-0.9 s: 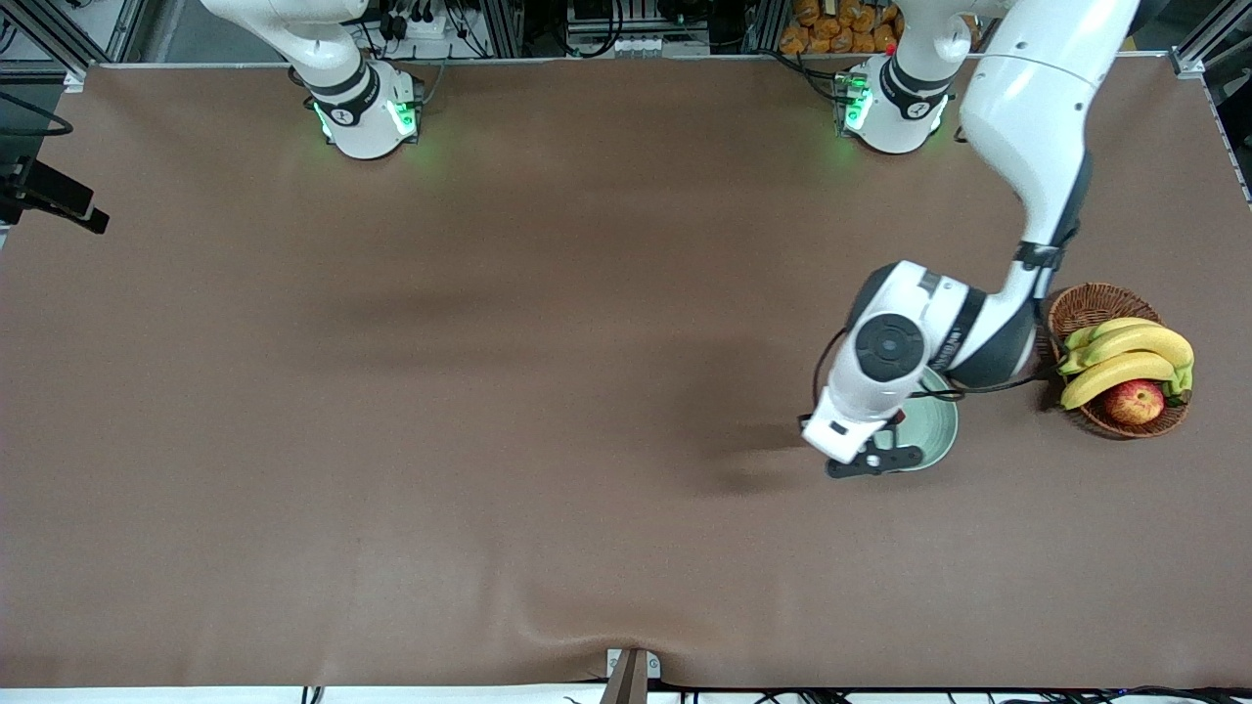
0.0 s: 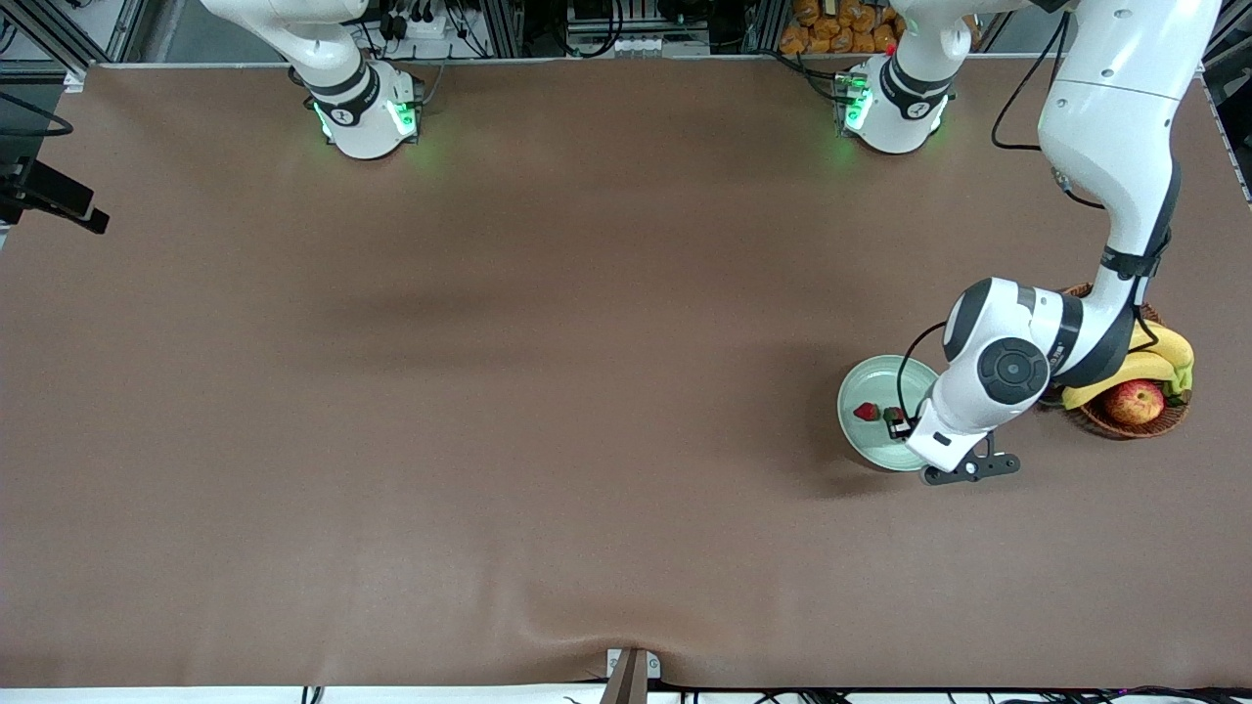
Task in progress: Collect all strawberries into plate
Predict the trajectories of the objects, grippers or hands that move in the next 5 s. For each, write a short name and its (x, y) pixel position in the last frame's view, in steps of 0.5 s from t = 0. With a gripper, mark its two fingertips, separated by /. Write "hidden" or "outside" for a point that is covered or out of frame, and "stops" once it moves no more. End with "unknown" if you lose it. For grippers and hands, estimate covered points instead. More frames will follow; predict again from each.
robot's left gripper: (908, 438)/(930, 434) (911, 442)/(952, 436) (906, 451)/(961, 443) (919, 465)/(975, 456) (938, 478)/(998, 468) (944, 463)/(1013, 454) (987, 436)/(1061, 422) (1029, 351)/(1110, 333) (1049, 325)/(1130, 310) (1053, 324)/(1134, 311) (1061, 319)/(1149, 312)

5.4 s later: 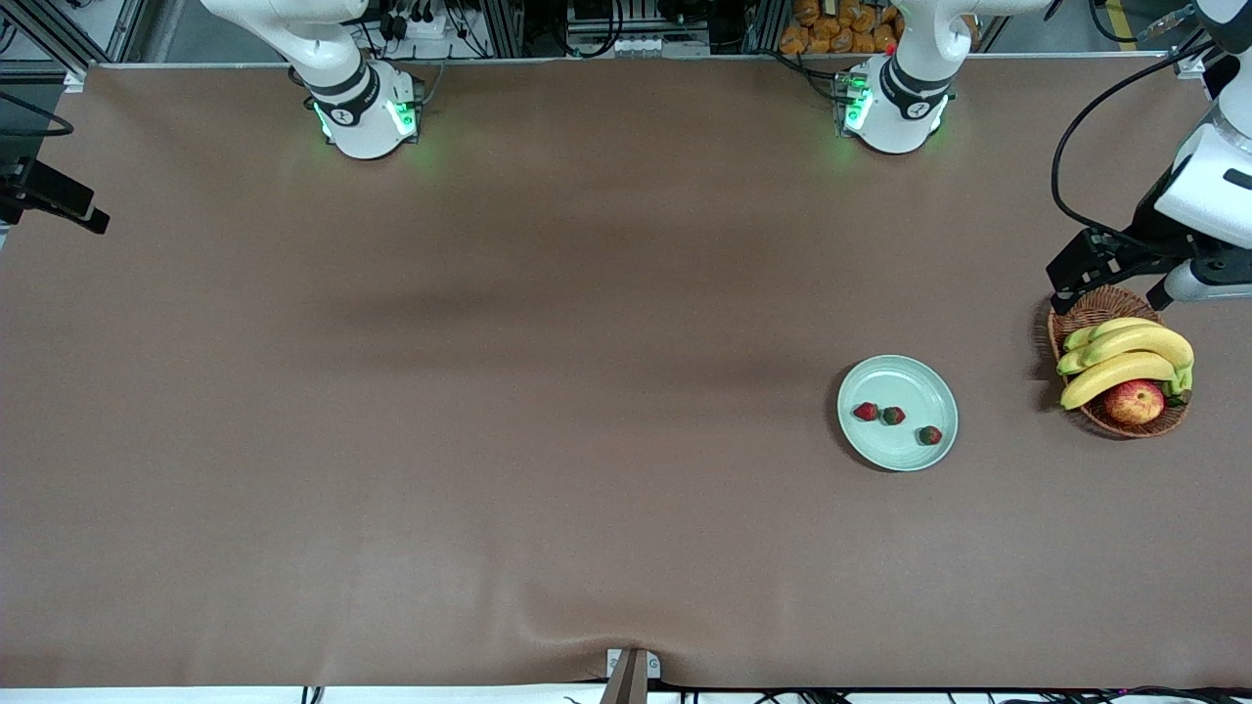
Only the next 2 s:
robot's left gripper: (1060, 311)/(1148, 305) (1051, 291)/(1138, 285) (1043, 289)/(1129, 284) (1027, 280)/(1108, 276) (1025, 281)/(1106, 276)

